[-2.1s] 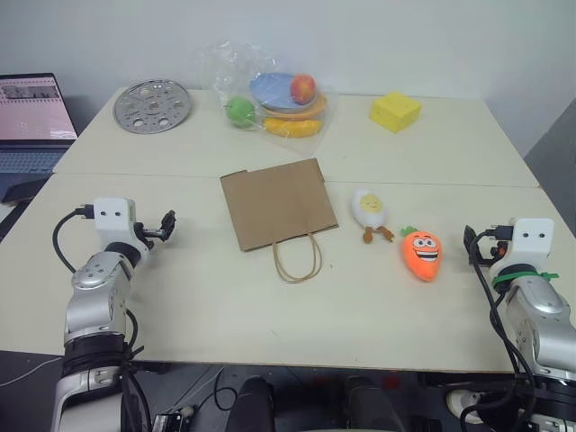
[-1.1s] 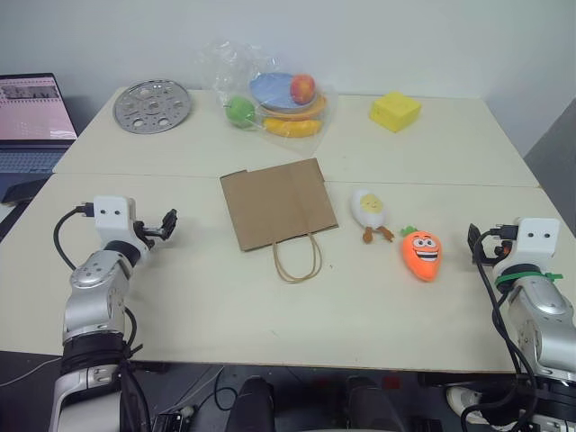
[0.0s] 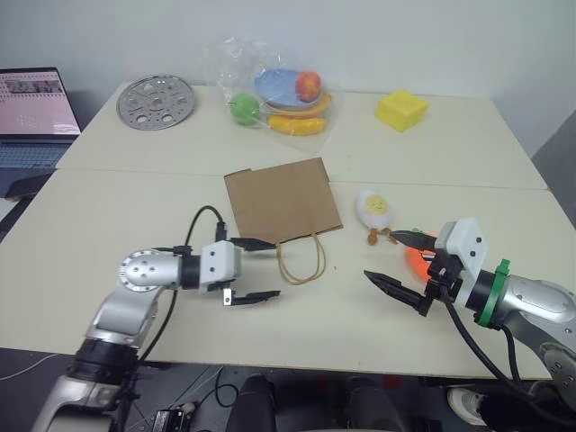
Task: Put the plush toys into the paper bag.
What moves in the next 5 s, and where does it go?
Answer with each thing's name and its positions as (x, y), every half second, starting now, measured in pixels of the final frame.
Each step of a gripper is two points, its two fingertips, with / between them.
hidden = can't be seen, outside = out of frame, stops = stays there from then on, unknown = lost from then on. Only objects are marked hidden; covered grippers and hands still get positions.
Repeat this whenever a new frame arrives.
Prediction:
brown paper bag: (280, 205) (280, 205) (280, 205) (286, 196) (293, 185) (295, 185) (287, 191) (274, 201) (273, 192) (278, 187) (284, 187)
left gripper: (277, 247)/(281, 293) (295, 239)/(296, 283) (299, 237)/(301, 266) (304, 205)/(306, 219) (309, 164)/(311, 166) (313, 160)/(315, 164) (306, 135)/(308, 139) (293, 94)/(295, 99) (276, 62)/(279, 67) (279, 61)/(282, 65) (286, 75)/(289, 79)
right gripper: (364, 272)/(389, 234) (367, 269)/(396, 236) (372, 266)/(402, 233) (361, 241)/(391, 212) (348, 215)/(377, 191) (318, 202)/(339, 187) (304, 208)/(324, 192) (293, 224)/(314, 201) (291, 227)/(314, 205) (293, 224)/(318, 206) (296, 221)/(320, 203)

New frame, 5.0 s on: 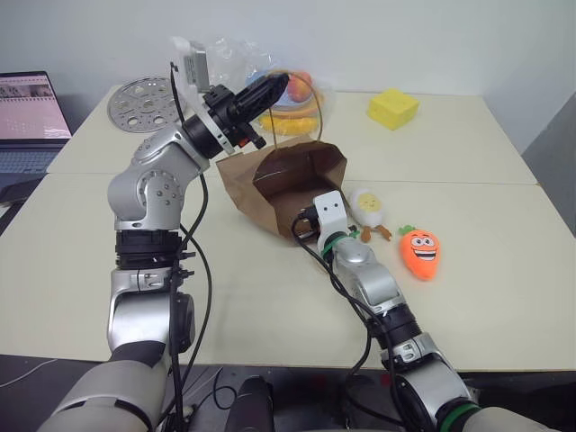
brown paper bag: (284, 187) (282, 178) (279, 175) (280, 173) (282, 172) (281, 175) (283, 177) (285, 178) (285, 179) (287, 184) (286, 186)
white egg plush toy: (370, 212) (369, 212) (366, 211) (370, 197) (379, 182) (338, 175) (296, 190) (287, 184) (286, 183) (286, 195) (285, 198)
left gripper: (286, 75)/(289, 79) (292, 96)/(294, 101) (290, 101)/(292, 105) (291, 104)/(293, 109) (289, 105)/(291, 110) (297, 104)/(299, 108) (306, 102)/(307, 106) (311, 101)/(313, 106) (310, 104)/(312, 109) (304, 112)/(306, 116) (305, 114)/(307, 119)
right gripper: (296, 221)/(320, 203) (300, 214)/(327, 199) (367, 194)/(401, 178) (360, 198)/(385, 182) (373, 191)/(389, 177) (332, 184)/(348, 171) (291, 197)/(305, 181) (279, 192)/(290, 172) (289, 190)/(307, 166) (355, 185)/(390, 166) (402, 258)/(438, 241)

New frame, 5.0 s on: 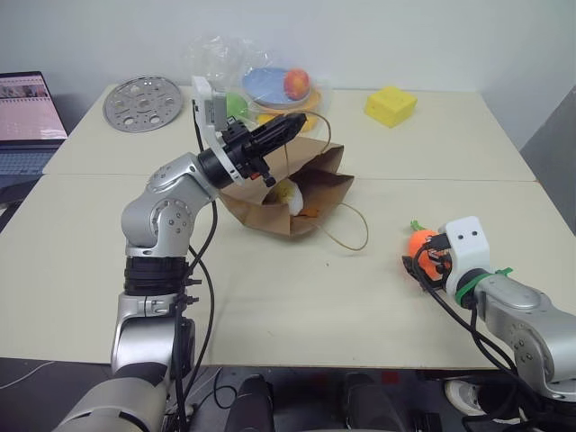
orange carrot plush toy: (426, 252) (423, 254) (363, 185) (322, 193) (305, 179) (309, 181) stops
left gripper: (305, 114)/(307, 119) (305, 114)/(307, 119) (307, 112)/(309, 116) (311, 110)/(312, 114) (312, 112)/(314, 116) (313, 112)/(315, 116) (314, 112)/(316, 116) (307, 102)/(308, 107) (303, 96)/(305, 101) stops
right gripper: (402, 258)/(438, 241) (419, 257)/(433, 245) (359, 183)/(375, 175) (320, 193)/(334, 184) (305, 185)/(314, 170) (305, 183)/(325, 165) (306, 184)/(337, 166) (345, 222)/(367, 215) (355, 245)/(362, 251) (371, 237)/(377, 245) (357, 236)/(366, 247)

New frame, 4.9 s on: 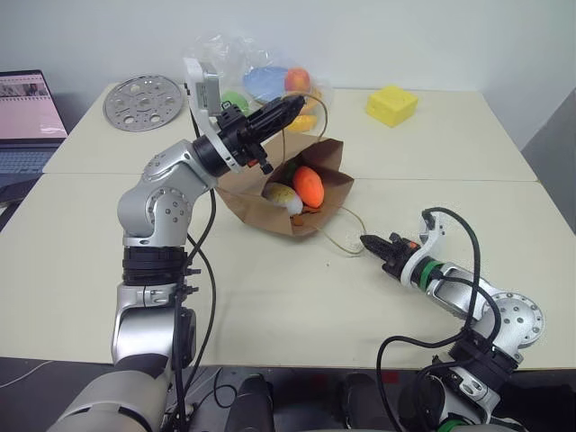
brown paper bag: (285, 186) (285, 186) (284, 185) (282, 184) (284, 185) (284, 185) (285, 184) (287, 182) (288, 180) (306, 207) (301, 209)
left gripper: (303, 96)/(305, 101) (302, 95)/(304, 100) (303, 96)/(305, 101) (303, 97)/(305, 102) (302, 99)/(304, 104) (303, 98)/(305, 103) (303, 99)/(305, 104) (302, 98)/(303, 103) (300, 97)/(301, 102) (298, 101)/(300, 105) (297, 133)/(299, 138)
right gripper: (360, 237)/(366, 247) (347, 231)/(364, 247) (344, 230)/(359, 247) (339, 227)/(353, 246) (336, 239)/(350, 257) (333, 241)/(348, 260) (335, 218)/(345, 243) (344, 202)/(352, 220) (356, 184)/(360, 192) (304, 139)/(308, 147) (308, 154)/(311, 160)

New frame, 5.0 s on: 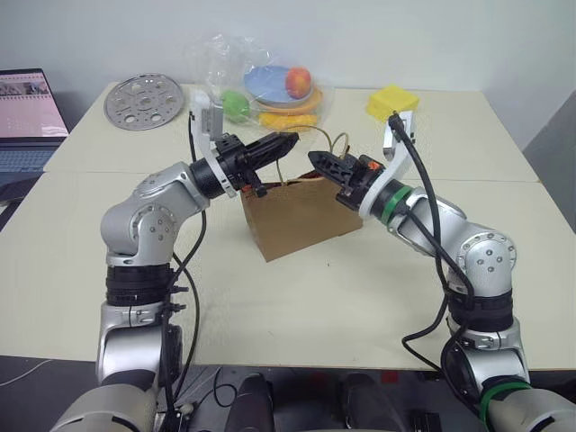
brown paper bag: (301, 209) (300, 204) (304, 204) (308, 202) (311, 200) (313, 199) (314, 199) (315, 196) (318, 197) (326, 221) (328, 239)
orange carrot plush toy: hidden (308, 189) (312, 189) (315, 188) (319, 186) (320, 185) (320, 185) hidden hidden hidden (351, 242)
left gripper: (297, 133)/(299, 138) (260, 134)/(279, 154) (220, 166)/(241, 201) (228, 169)/(250, 203) (236, 171)/(259, 205) (249, 175)/(272, 206) (263, 187)/(283, 217) (270, 195)/(280, 208) (274, 197)/(279, 203) (276, 206)/(282, 226) (265, 204)/(272, 241)
right gripper: (308, 154)/(311, 160) (303, 153)/(309, 161) (330, 172)/(342, 168) (327, 193)/(342, 174) (324, 214)/(342, 179) (324, 227)/(343, 184) (326, 233)/(347, 190) (330, 231)/(352, 189) (368, 232)/(389, 189) (396, 240)/(416, 193) (420, 244)/(441, 194)

